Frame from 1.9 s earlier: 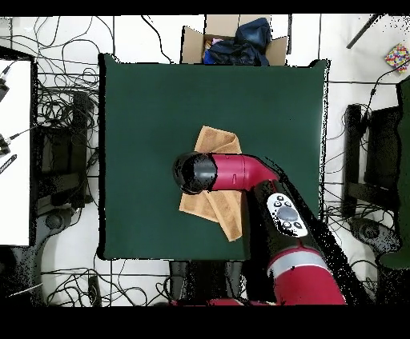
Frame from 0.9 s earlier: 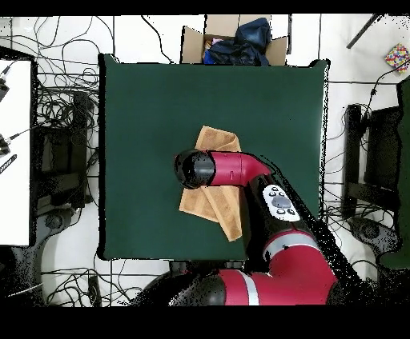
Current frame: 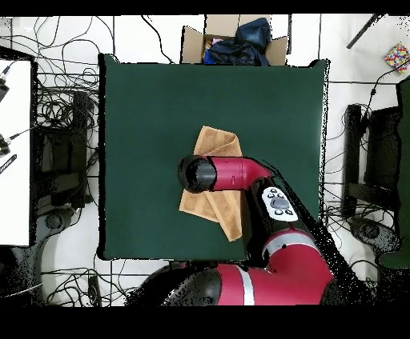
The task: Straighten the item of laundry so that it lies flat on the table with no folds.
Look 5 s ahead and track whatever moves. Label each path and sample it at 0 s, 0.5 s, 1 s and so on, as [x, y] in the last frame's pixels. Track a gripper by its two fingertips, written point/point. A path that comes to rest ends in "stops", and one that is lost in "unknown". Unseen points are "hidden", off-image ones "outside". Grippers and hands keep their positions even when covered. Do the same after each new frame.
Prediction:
gripper: [190, 166]/[201, 166] [198, 167]/[209, 166] [197, 166]/[209, 166] [193, 167]/[204, 167] [195, 171]/[205, 170] [194, 171]/[205, 170] [194, 171]/[205, 170] [189, 171]/[200, 169] [190, 171]/[200, 169] [189, 173]/[200, 172] [188, 179]/[199, 178]

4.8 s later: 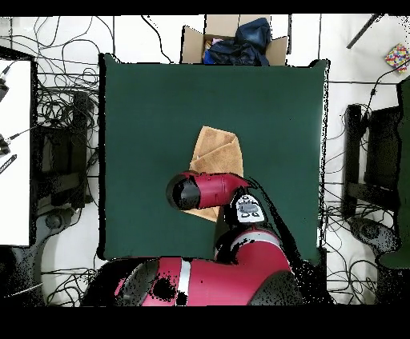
orange towel: [215, 182] [215, 182] [215, 182] [215, 182] [215, 182] [215, 182] [214, 180] [210, 178] [209, 177] [209, 173] [209, 173]
gripper: [189, 178]/[199, 177] [188, 179]/[199, 177] [191, 178]/[199, 177] [196, 177]/[196, 177] [196, 177]/[196, 177] [196, 177]/[196, 177] [196, 176]/[196, 176] [197, 171]/[197, 171] [197, 171]/[197, 171] [191, 171]/[203, 171] [191, 171]/[203, 171]

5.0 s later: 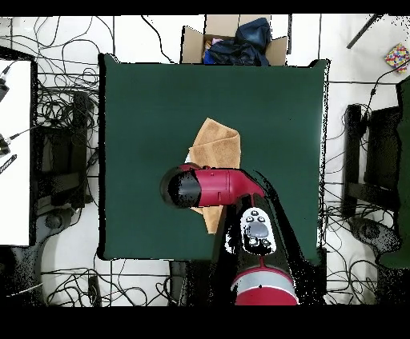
gripper: [191, 171]/[203, 171] [191, 177]/[203, 177] [190, 184]/[201, 183] [189, 185]/[200, 184] [181, 171]/[193, 170] [176, 154]/[187, 153] [177, 142]/[189, 141] [179, 139]/[190, 139] [183, 140]/[194, 140] [184, 142]/[195, 141] [183, 146]/[194, 145]

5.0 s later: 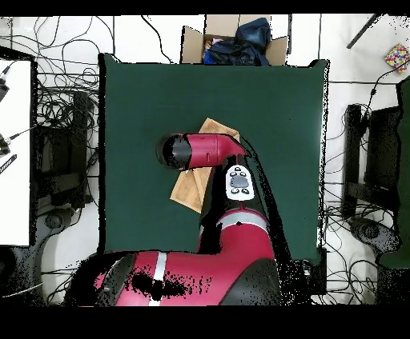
gripper: [183, 145]/[194, 144] [183, 149]/[194, 149] [184, 150]/[194, 150] [184, 150]/[194, 150] [185, 150]/[196, 150] [188, 149]/[199, 149] [191, 147]/[202, 147] [191, 145]/[202, 145] [191, 145]/[202, 145] [191, 147]/[202, 147] [190, 151]/[201, 151]

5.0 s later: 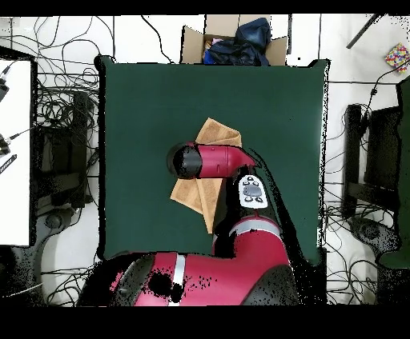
gripper: [190, 152]/[201, 151] [189, 153]/[200, 153] [189, 153]/[200, 153] [184, 156]/[195, 156] [181, 157]/[192, 157] [184, 156]/[195, 156] [186, 156]/[197, 156] [186, 156]/[197, 156] [187, 155]/[198, 155] [198, 151]/[209, 152] [204, 151]/[215, 152]

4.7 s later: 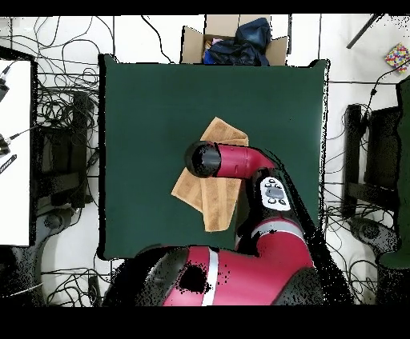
gripper: [202, 151]/[213, 152] [204, 151]/[215, 151] [204, 149]/[215, 149] [198, 149]/[209, 149] [201, 149]/[202, 149] [202, 149]/[202, 149] [196, 149]/[208, 150] [196, 149]/[208, 150] [196, 150]/[207, 151] [195, 154]/[206, 155] [198, 155]/[205, 155]

